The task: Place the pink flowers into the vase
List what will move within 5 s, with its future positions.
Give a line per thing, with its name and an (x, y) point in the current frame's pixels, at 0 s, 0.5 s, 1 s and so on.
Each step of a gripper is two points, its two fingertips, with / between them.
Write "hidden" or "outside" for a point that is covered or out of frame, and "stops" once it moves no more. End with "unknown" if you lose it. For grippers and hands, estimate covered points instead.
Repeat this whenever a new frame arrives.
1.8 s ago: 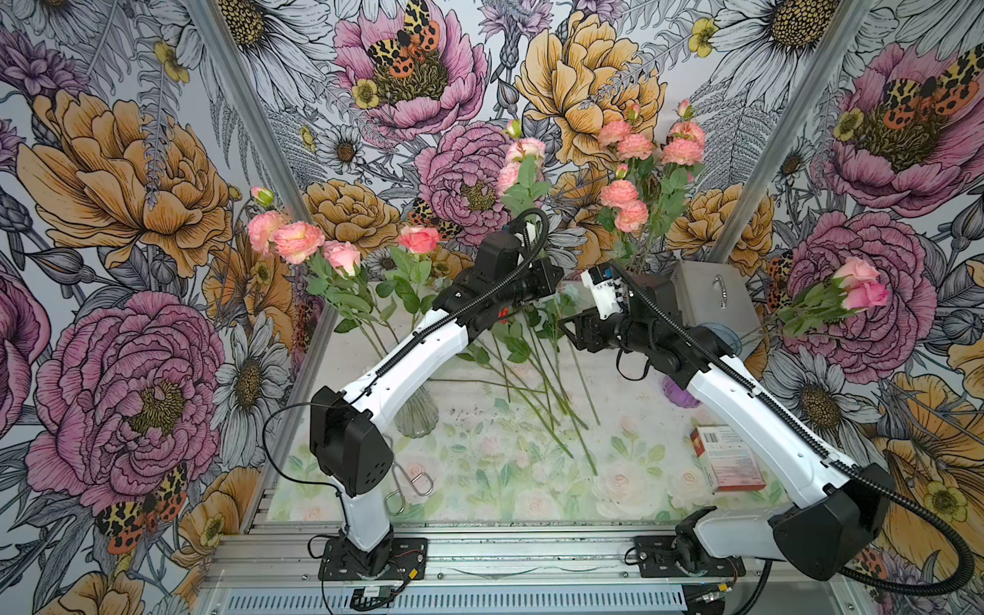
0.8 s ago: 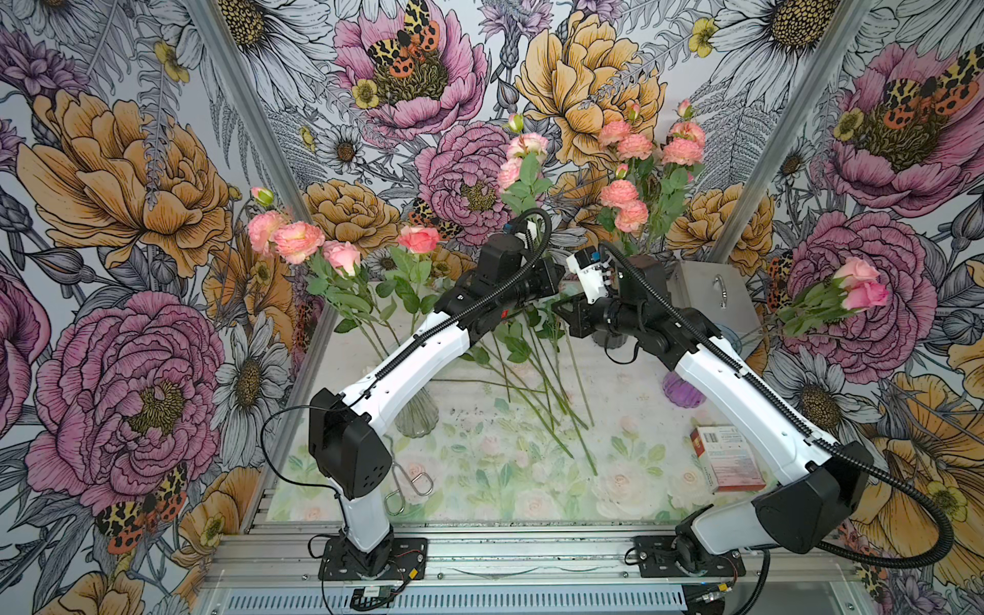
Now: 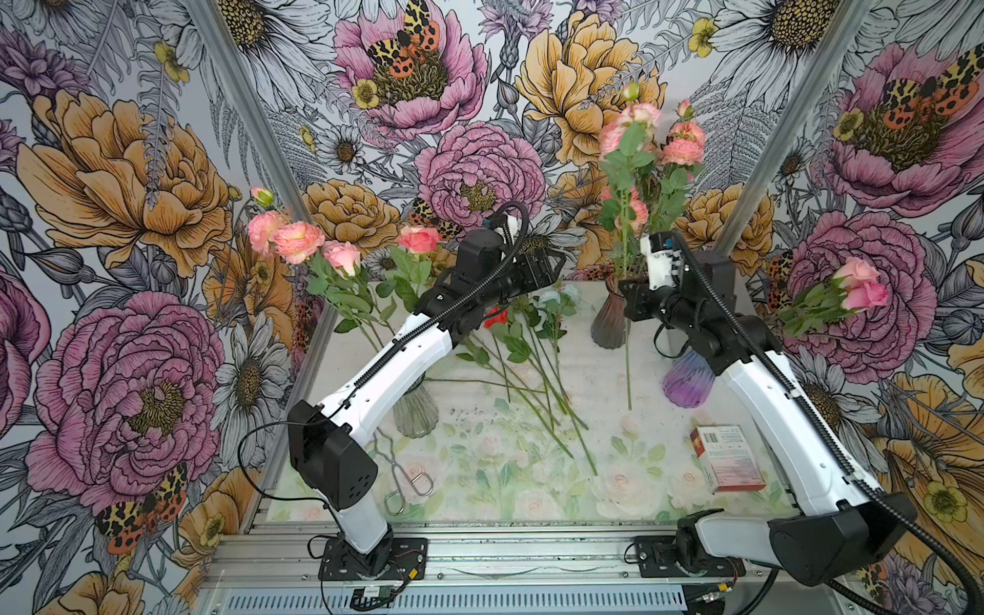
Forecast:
pale pink multi-bloom flower stem: (630, 228) (772, 154) (799, 115) (799, 141) (783, 194) (773, 231) (784, 243) (789, 261) (778, 260) stops
robot's left gripper: (534, 269)/(565, 258) (565, 283)/(602, 288) (573, 290)/(610, 305) (574, 291)/(610, 307) (575, 293)/(611, 309) (577, 294)/(612, 310) (584, 298)/(619, 316) (584, 298)/(619, 316) (583, 298)/(618, 316) (579, 294)/(615, 312) (569, 289)/(606, 303)
robot's right gripper: (619, 284)/(621, 284) (718, 250)/(720, 250) (752, 219)/(754, 219) (750, 232)/(752, 232) (735, 273)/(736, 273) (729, 299)/(731, 300) (735, 308)/(736, 308) (729, 315)/(736, 317) (723, 315)/(746, 322) (715, 313)/(751, 324) (682, 306)/(732, 313)

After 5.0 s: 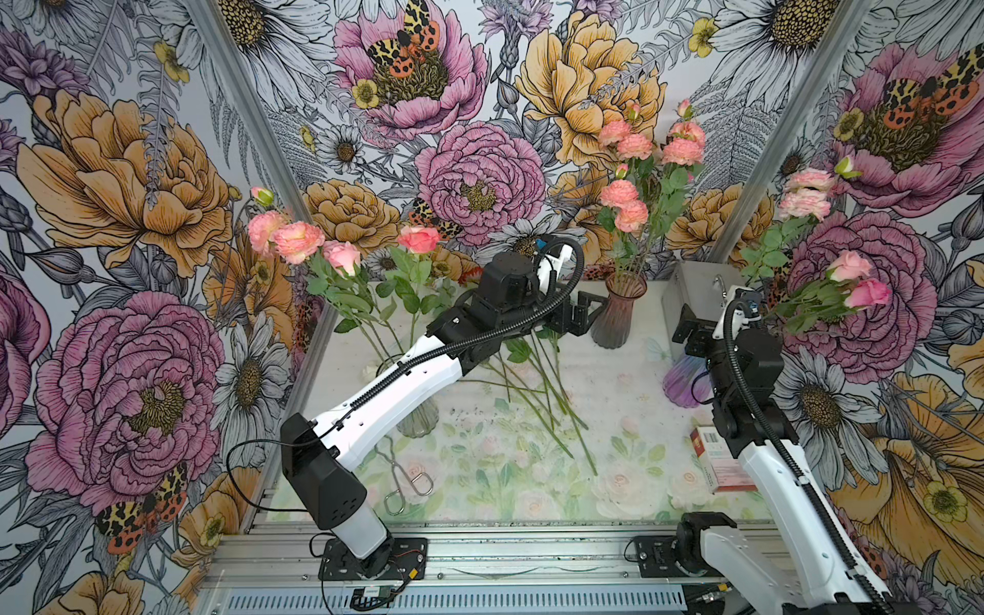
robot's left gripper: (569, 289)/(607, 303) (539, 283)/(579, 294) (503, 280)/(544, 285) (495, 278)/(535, 281) (495, 280)/(534, 281) (496, 280)/(535, 282) (502, 284)/(540, 285) (508, 292)/(546, 293) (512, 297)/(549, 297) stops
robot's right gripper: (685, 306)/(735, 315) (594, 333)/(635, 322) (521, 384)/(552, 369) (494, 376)/(525, 359) (504, 390)/(534, 371) (526, 381)/(557, 364) (550, 368)/(583, 354) (546, 375)/(576, 360) (541, 415)/(558, 405) (555, 420)/(568, 413) (561, 423)/(566, 421)

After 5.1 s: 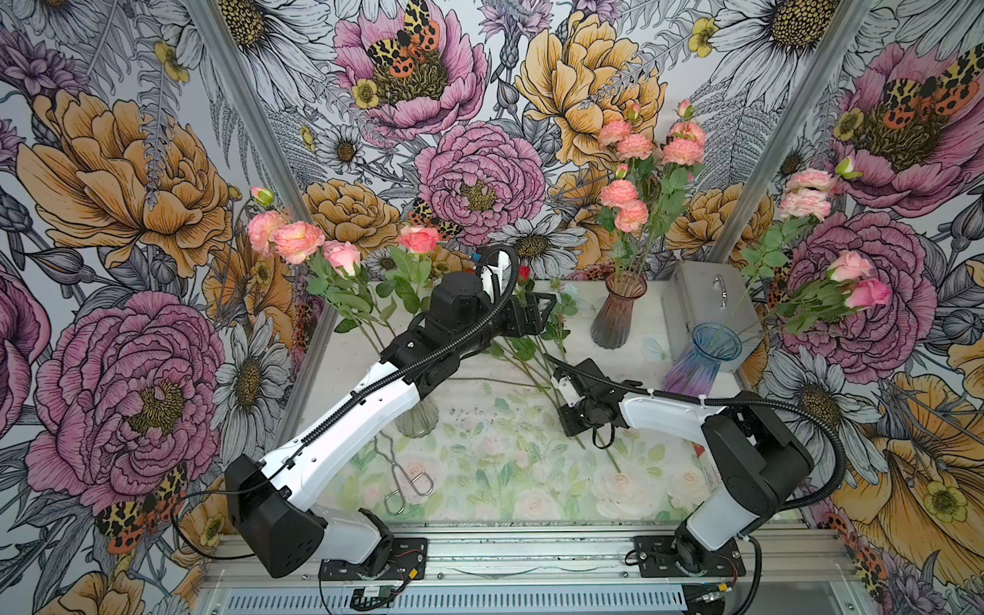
single coral pink rose: (517, 358) (517, 355) (518, 330) (520, 304) (514, 298) (509, 295) (513, 290) (527, 315) (546, 359) (566, 403) (566, 403)
robot's left gripper: (517, 298)/(554, 299) (520, 301)/(557, 300) (510, 299)/(542, 288) (507, 283)/(536, 267) (518, 285)/(545, 270) (527, 272)/(547, 262) (538, 269)/(543, 268) (543, 274)/(548, 274) (544, 271)/(550, 271) (523, 269)/(546, 268) (520, 276)/(549, 275)
robot's right gripper: (563, 422)/(564, 421) (561, 420)/(562, 420) (556, 388)/(557, 388) (572, 351)/(573, 351) (579, 349)/(581, 348) (571, 355)/(572, 354) (567, 357)/(568, 356) (562, 349)/(589, 335) (557, 330)/(585, 316) (572, 377)/(598, 375) (575, 371)/(591, 373)

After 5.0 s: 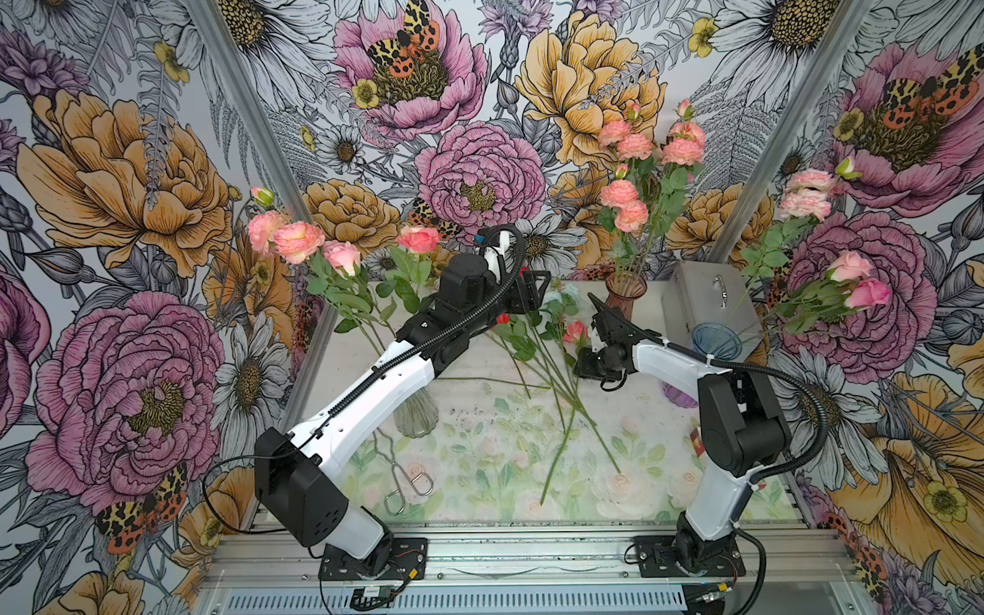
single coral pink rose: (566, 403) (566, 403) (577, 390) (624, 311) (770, 223) (823, 200) (783, 238) (752, 275) (740, 288) stops
robot's left gripper: (520, 276)/(549, 275) (514, 275)/(549, 274) (510, 276)/(545, 275) (509, 275)/(544, 274) (510, 276)/(547, 275) (514, 274)/(551, 277) (517, 272)/(553, 275) (517, 273)/(553, 276) (514, 283)/(549, 286) (510, 280)/(546, 284) (463, 284)/(506, 295)
robot's right gripper: (575, 371)/(591, 373) (574, 375)/(582, 376) (575, 370)/(576, 370) (619, 283)/(621, 283) (783, 212)/(785, 212) (836, 194)/(839, 195) (797, 225)/(800, 225) (761, 268)/(763, 269) (741, 289)/(743, 290) (724, 295)/(752, 303) (697, 276)/(748, 286)

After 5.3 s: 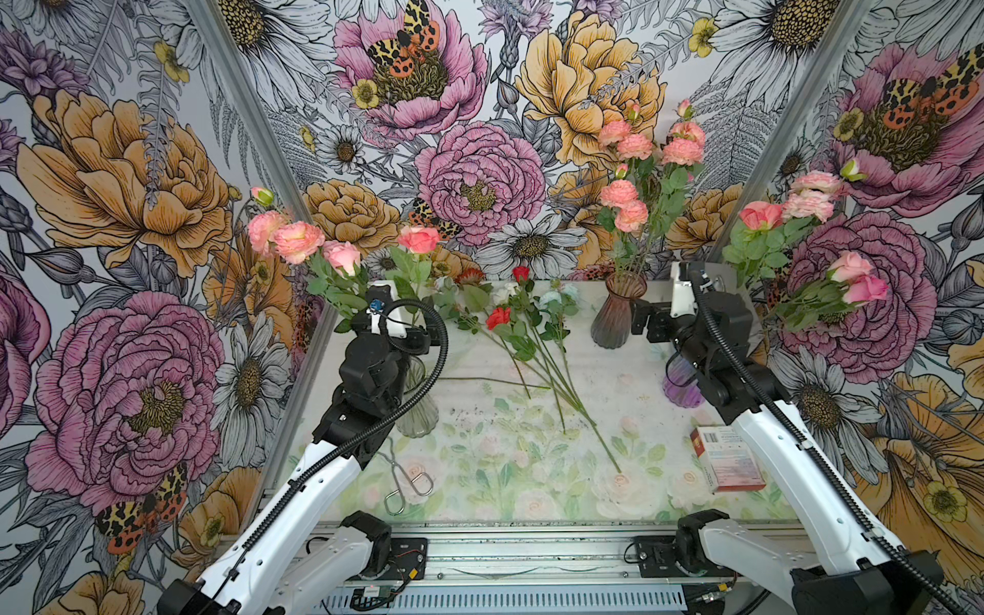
robot's left gripper: (382, 299)/(432, 298) (326, 370)/(370, 347) (323, 364)/(361, 335) (336, 362)/(375, 335) (333, 367)/(374, 342) (319, 367)/(363, 343) (333, 355)/(377, 336) (314, 346)/(362, 326) (274, 403)/(308, 364) (302, 395)/(337, 363) (334, 370)/(373, 351)
robot's right gripper: (634, 298)/(680, 295) (611, 359)/(651, 355) (614, 356)/(655, 352) (607, 361)/(647, 355) (596, 355)/(635, 347) (600, 351)/(639, 343) (600, 351)/(639, 343) (599, 351)/(639, 344) (602, 347)/(642, 341) (626, 353)/(669, 352) (645, 363)/(689, 367)

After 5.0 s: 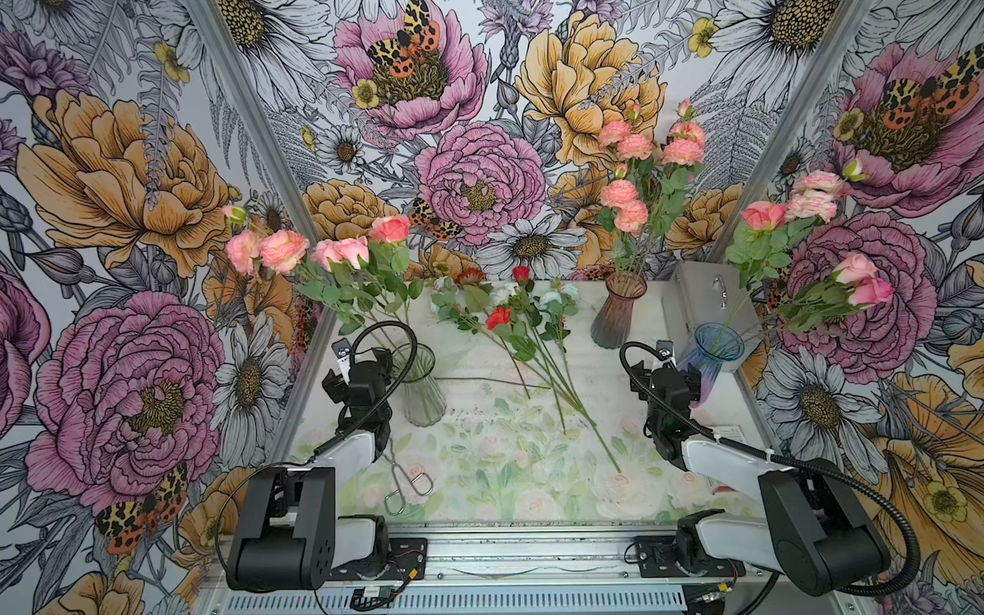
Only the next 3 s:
robot's left gripper: (334, 370)/(373, 351) (341, 365)/(380, 348) (346, 366)/(386, 351) (350, 364)/(390, 350) stops
robot's right gripper: (645, 363)/(689, 367) (651, 360)/(694, 365) (639, 361)/(681, 362) (629, 359)/(670, 357) (627, 363)/(667, 359) (634, 357)/(675, 356) (636, 361)/(676, 362)

